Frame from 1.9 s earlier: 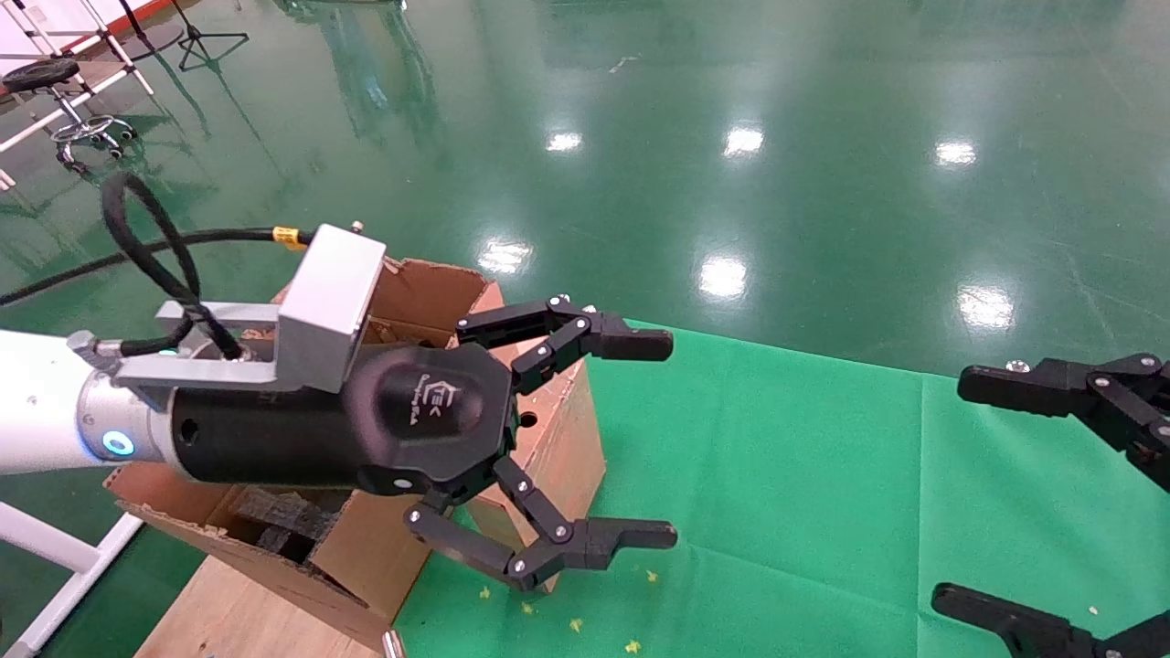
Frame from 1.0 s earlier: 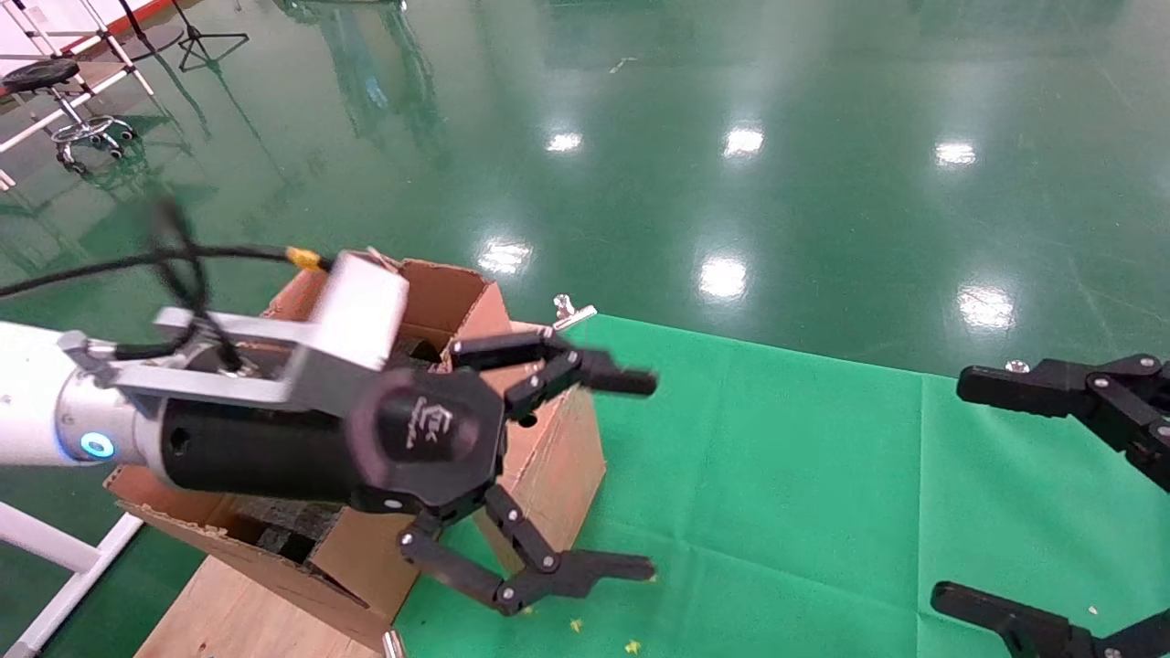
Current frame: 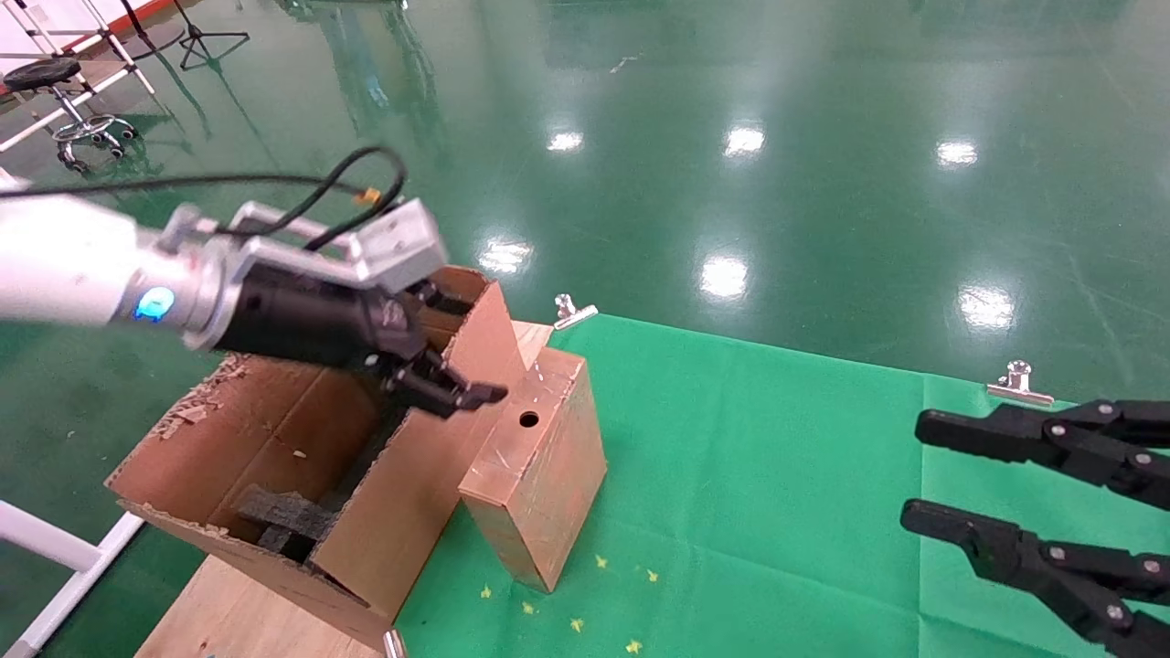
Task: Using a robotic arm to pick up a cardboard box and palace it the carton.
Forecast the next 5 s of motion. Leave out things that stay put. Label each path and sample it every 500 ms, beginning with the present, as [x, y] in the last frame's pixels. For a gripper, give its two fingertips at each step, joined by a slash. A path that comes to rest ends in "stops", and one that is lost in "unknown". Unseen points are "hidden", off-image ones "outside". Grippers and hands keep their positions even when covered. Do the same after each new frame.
small brown cardboard box: [534, 468] [534, 468] [534, 468] [534, 468] [534, 469] [539, 461] [471, 351] [304, 253] [239, 344] [268, 389] [283, 417]
robot's left gripper: [520, 389]/[497, 317] [561, 410]/[524, 353] [574, 440]/[536, 385] [575, 444]/[538, 389] [575, 440]/[541, 391] [573, 421]/[554, 391] [451, 235]/[437, 214] [269, 236]/[252, 219] [253, 307]/[236, 294] [277, 334]/[260, 324] [295, 377]/[279, 368]
robot's right gripper: [1109, 615]/[1117, 508] [1100, 570]/[1102, 541] [1100, 561]/[1101, 549] [1100, 562]/[1101, 548] [1102, 589]/[1108, 525] [1128, 656]/[1139, 484] outside stops

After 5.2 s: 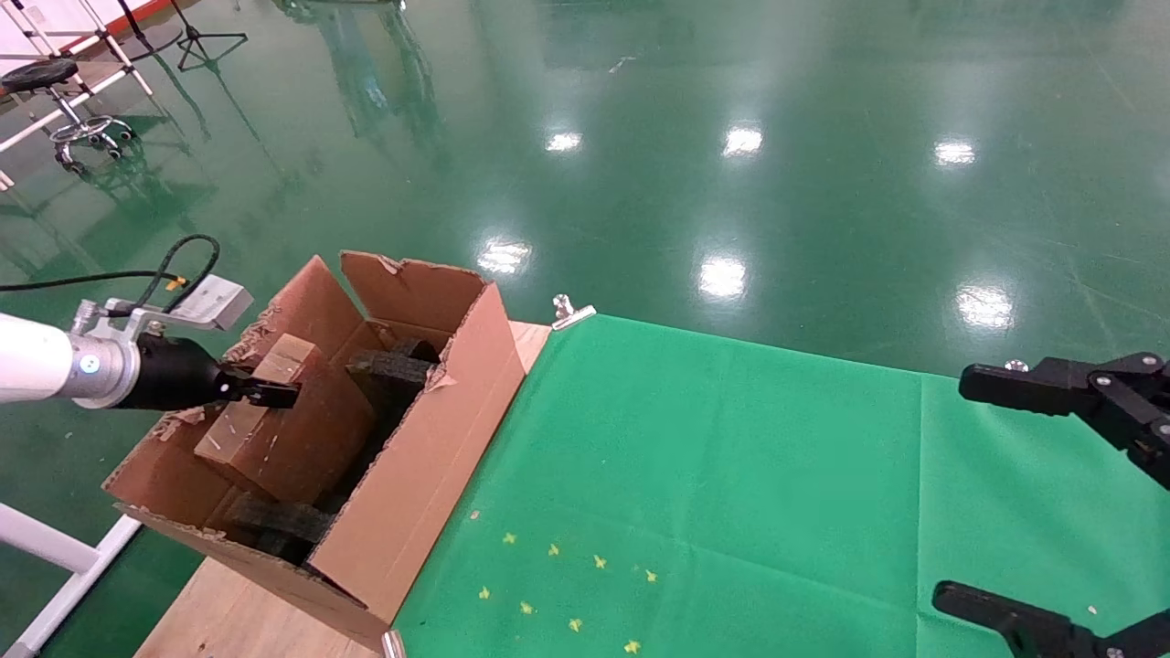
small brown cardboard box: [289, 424] [295, 421] [327, 458] [351, 486] stops
robot's left gripper: [298, 385]/[282, 376] [302, 387]/[283, 377] [320, 366]/[288, 347] [394, 296]/[358, 263] [423, 293]/[387, 252] [479, 290]/[448, 238] [540, 313]/[515, 243] [609, 389]/[595, 283] [655, 532]/[658, 363] [655, 537]/[659, 366] [654, 527]/[656, 360]

